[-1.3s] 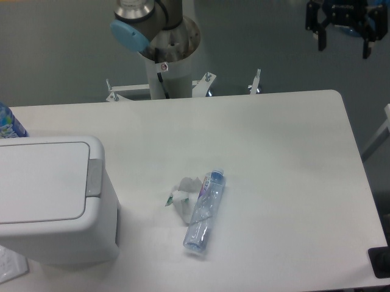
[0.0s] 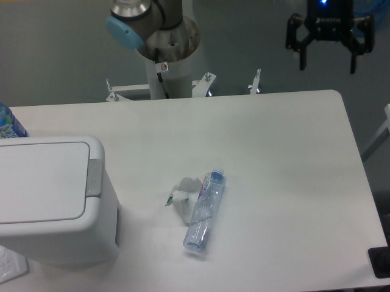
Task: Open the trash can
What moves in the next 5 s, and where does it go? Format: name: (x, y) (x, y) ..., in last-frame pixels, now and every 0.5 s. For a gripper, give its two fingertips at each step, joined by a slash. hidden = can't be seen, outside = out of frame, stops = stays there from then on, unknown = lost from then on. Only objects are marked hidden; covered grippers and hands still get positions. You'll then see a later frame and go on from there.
gripper: (351, 71)/(304, 69) (312, 98)/(263, 99) (257, 130)/(208, 132) (196, 162)/(147, 161) (170, 171)/(122, 168) (157, 177)/(109, 174) (151, 179)/(103, 176) (147, 184)/(100, 180) (147, 184)/(100, 181) (148, 184)/(101, 180) (154, 180)/(103, 177)

